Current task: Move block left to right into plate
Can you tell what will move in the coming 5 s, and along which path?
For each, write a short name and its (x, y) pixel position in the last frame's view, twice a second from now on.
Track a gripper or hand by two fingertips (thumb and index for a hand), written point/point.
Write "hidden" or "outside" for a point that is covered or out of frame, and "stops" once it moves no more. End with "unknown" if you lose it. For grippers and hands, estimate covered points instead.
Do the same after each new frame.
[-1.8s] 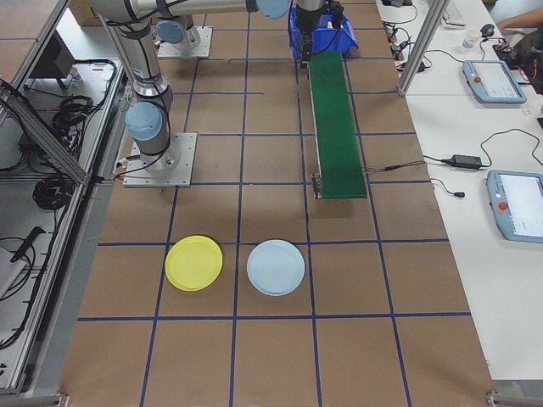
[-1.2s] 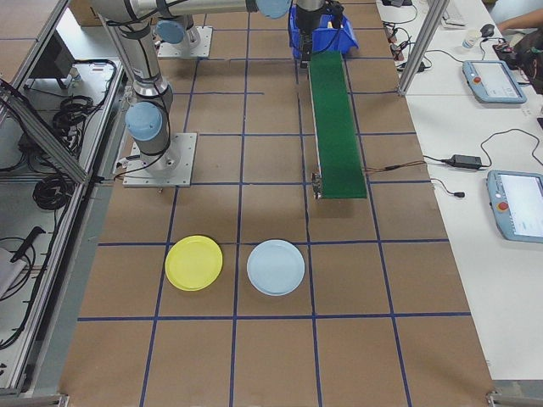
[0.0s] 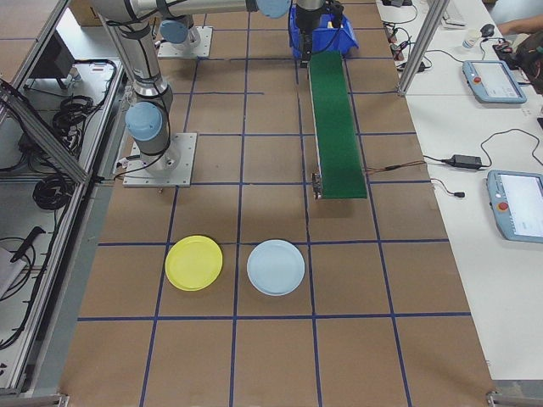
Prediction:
right gripper: outside (337, 20)/(337, 16) (341, 23)/(341, 19) (345, 28)/(345, 23) (344, 30)/(344, 25) (340, 29)/(340, 24) (335, 28)/(335, 23) (333, 27)/(333, 22) (330, 25)/(330, 20) (328, 23)/(328, 19) (326, 22)/(326, 18)

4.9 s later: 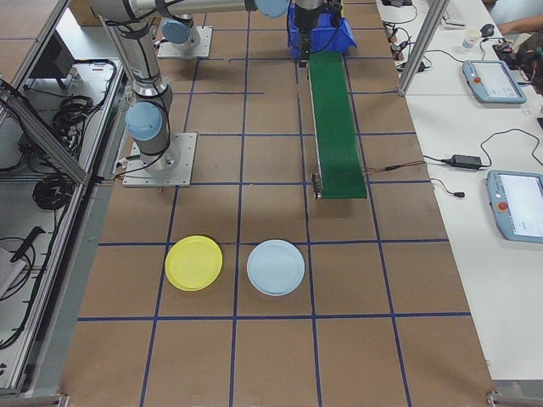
yellow block: hidden hidden hidden (327, 59) (327, 63) (328, 68) (329, 73) (330, 78) (331, 84) (331, 89) (332, 95)
left gripper: (303, 67)/(304, 61) (302, 68)/(303, 62) (302, 68)/(303, 62) (301, 69)/(302, 63) (301, 69)/(302, 63) (301, 69)/(302, 63) (301, 69)/(302, 63) (301, 69)/(302, 63) (313, 84)/(314, 78) (327, 103)/(328, 95) (339, 120)/(339, 112)
right gripper: (326, 21)/(326, 17) (326, 31)/(326, 26) (327, 40)/(327, 35) (327, 47)/(327, 42) outside outside outside (331, 25)/(331, 21) outside outside outside

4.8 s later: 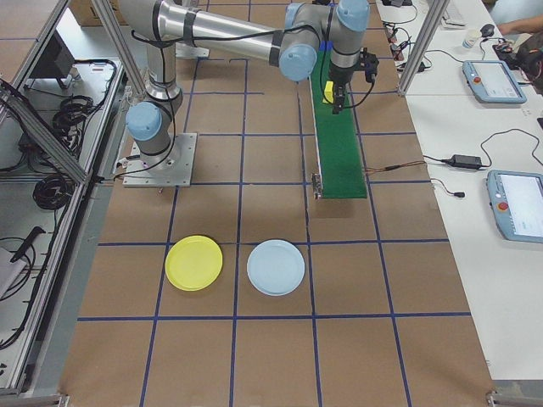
yellow block: (332, 92) (333, 99) (335, 105) (336, 111) (337, 117) (337, 123) (338, 129) (338, 135) (339, 141) (340, 148) (341, 153)
purple block: hidden hidden (330, 26) (328, 38) (326, 49) (326, 56) (327, 59) (328, 63) (329, 68) (330, 73) (331, 78)
left gripper: (336, 114)/(336, 106) (344, 129)/(344, 121) (352, 143)/(351, 134) (355, 146)/(353, 137) (357, 149)/(356, 140) (357, 150)/(356, 142) (357, 151)/(355, 143) (356, 152)/(354, 143) (354, 155)/(352, 146) (353, 159)/(351, 150) (350, 163)/(349, 155)
right gripper: outside outside (336, 34)/(336, 28) (334, 43)/(334, 37) (332, 52)/(332, 46) outside outside outside outside outside outside

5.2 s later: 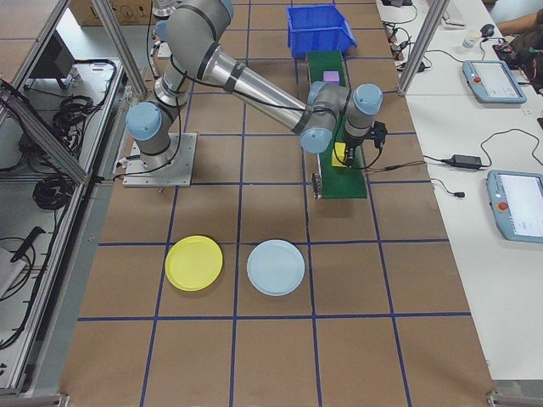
yellow block: (341, 154) (335, 166) (324, 179) (258, 217) (212, 244) (199, 251) stops
purple block: (331, 80) (332, 85) (333, 91) (333, 97) (334, 103) (335, 109) (336, 115) (337, 122) (338, 128) (339, 135) (340, 142)
left gripper: (349, 165)/(348, 157) (341, 176)/(341, 168) (329, 189)/(329, 181) (260, 230)/(263, 222) (210, 260)/(213, 252) (208, 258)/(211, 249) (258, 224)/(260, 215) (307, 191)/(308, 182) (342, 167)/(342, 158) (347, 164)/(346, 155) (351, 161)/(351, 151)

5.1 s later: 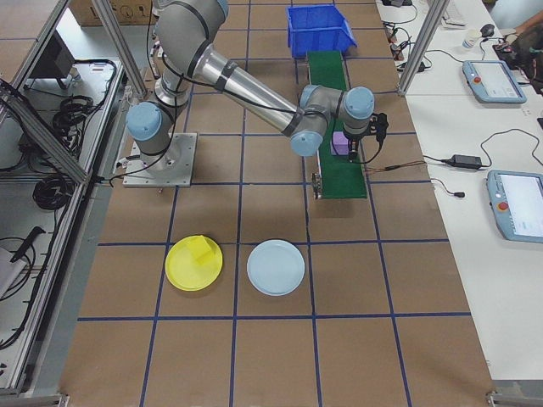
purple block: (340, 143) (341, 150) (339, 157) (335, 163) (315, 198) (288, 244) (277, 260) (271, 266) stops
left gripper: (352, 160)/(351, 151) (350, 164)/(349, 155) (346, 168)/(345, 160) (342, 173)/(341, 165) (322, 208)/(322, 200) (296, 256)/(295, 248) (282, 273)/(282, 264) (276, 271)/(277, 262) (293, 204)/(296, 196) (304, 149)/(307, 142) (307, 107)/(309, 100)
human hand: outside outside outside outside outside (515, 20)/(503, 21) (500, 26)/(491, 25) (484, 32)/(478, 30) stops

